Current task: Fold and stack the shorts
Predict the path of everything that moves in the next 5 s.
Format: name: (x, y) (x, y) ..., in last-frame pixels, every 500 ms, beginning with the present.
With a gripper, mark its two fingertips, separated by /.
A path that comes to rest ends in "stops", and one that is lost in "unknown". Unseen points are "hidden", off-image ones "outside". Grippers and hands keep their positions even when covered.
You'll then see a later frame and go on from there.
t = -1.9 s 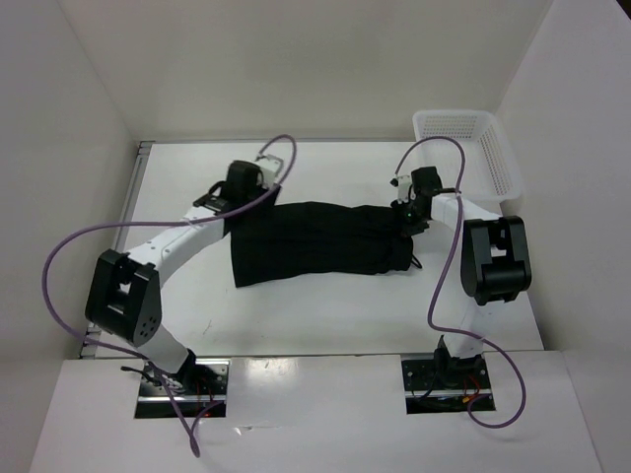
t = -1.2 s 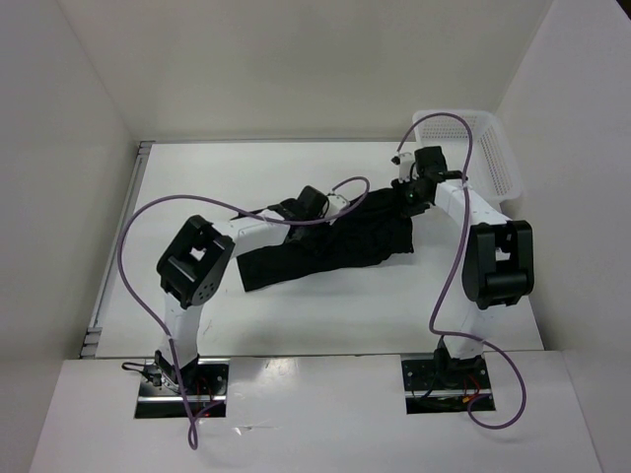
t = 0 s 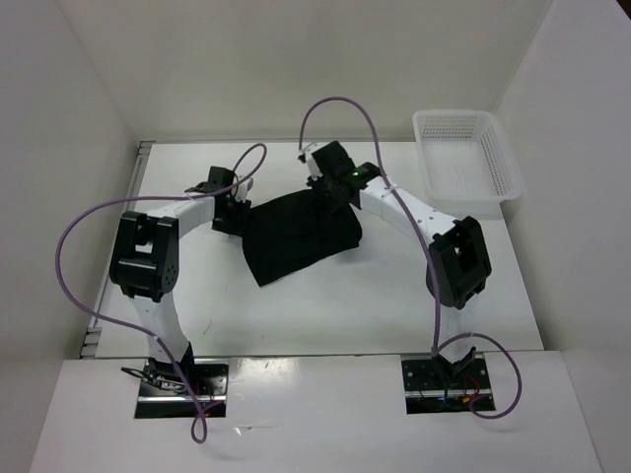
black shorts: (297, 232) (285, 234) (280, 237) (278, 237) (279, 234) (279, 234) (279, 233) (280, 233) (281, 218) stops
robot's left gripper: (231, 233)/(243, 235) (253, 225)/(253, 225) (251, 226)/(251, 226) (201, 199)/(219, 200) (249, 205)/(275, 216) (238, 194)/(266, 202) (239, 215)/(254, 219) (251, 210)/(251, 210) (249, 180)/(249, 180) (231, 173)/(255, 179) (244, 244)/(265, 251)
robot's right gripper: (329, 204)/(331, 202) (291, 212)/(293, 209) (266, 227)/(274, 218) (228, 228)/(241, 210) (302, 205)/(319, 190) (324, 227)/(341, 217) (321, 245)/(336, 238) (325, 249)/(326, 249) (320, 239)/(321, 239) (314, 239)/(326, 231) (319, 243)/(332, 234)

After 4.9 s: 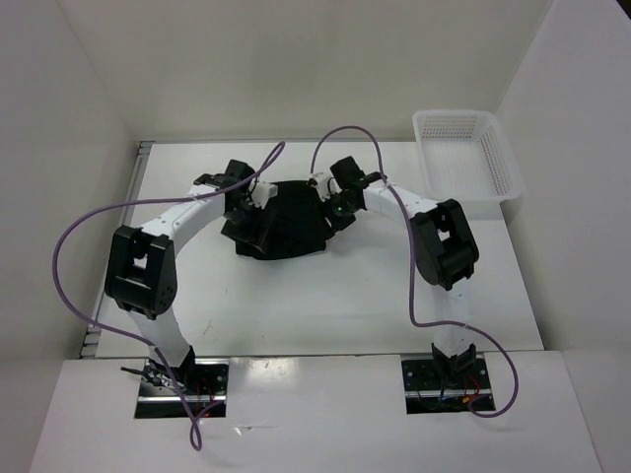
black shorts: (281, 220) (281, 220) (274, 217) (267, 218) stops
robot's left gripper: (244, 243)/(266, 251) (256, 244)/(256, 244) (242, 234)/(243, 234) (211, 228)/(232, 230) (226, 209)/(247, 210) (238, 211)/(241, 211) (239, 196)/(239, 196) (231, 247)/(231, 247) (217, 231)/(238, 232) (222, 210)/(247, 211) (240, 217)/(240, 217)
robot's right gripper: (318, 241)/(331, 232) (323, 252)/(329, 248) (322, 242)/(322, 242) (323, 242)/(323, 242) (323, 242)/(323, 242) (323, 243)/(323, 242) (323, 243)/(323, 242) (322, 240)/(322, 240) (317, 242)/(324, 236) (309, 239)/(321, 230) (309, 239)/(321, 230)

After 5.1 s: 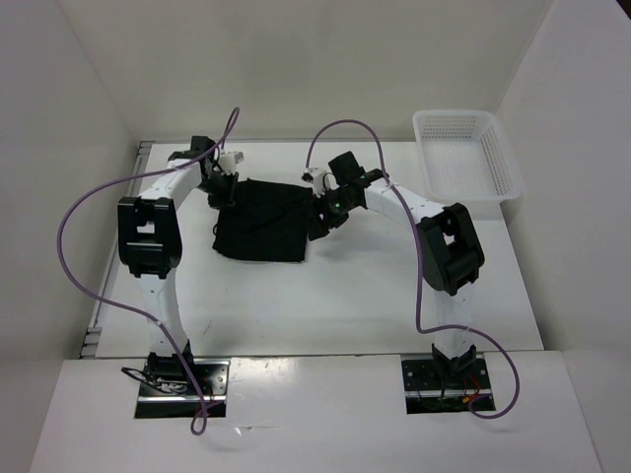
black shorts: (263, 221) (263, 205) (264, 201) (264, 202) (265, 202) (272, 209) (296, 231) (303, 233) (303, 233) (302, 226) (300, 210)
robot's left gripper: (241, 214)/(241, 214) (247, 174)/(247, 174) (234, 176)/(247, 177) (213, 185)/(239, 186) (213, 209)/(237, 209) (236, 222)/(236, 222) (261, 245)/(263, 245) (243, 237)/(264, 237) (225, 216)/(249, 216) (227, 217)/(251, 217) (226, 230)/(250, 230)
robot's right gripper: (309, 239)/(321, 230) (310, 239)/(322, 229) (316, 243)/(328, 233) (312, 200)/(327, 196) (312, 208)/(327, 208) (322, 201)/(337, 201) (337, 207)/(352, 207) (343, 224)/(360, 225) (349, 233)/(364, 239) (350, 229)/(350, 229) (327, 178)/(338, 180)

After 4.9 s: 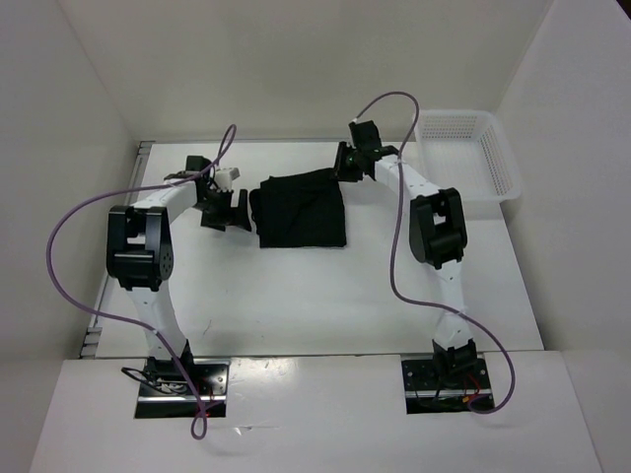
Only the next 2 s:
robot's left gripper: (226, 229)/(250, 229) (223, 209)/(248, 210) (206, 168)/(234, 171) (139, 212)/(171, 206) (141, 219)/(173, 214)
robot's right gripper: (330, 178)/(337, 179) (332, 190)/(350, 192) (361, 185)/(383, 178) (422, 179)/(452, 174) (418, 198)/(453, 195)

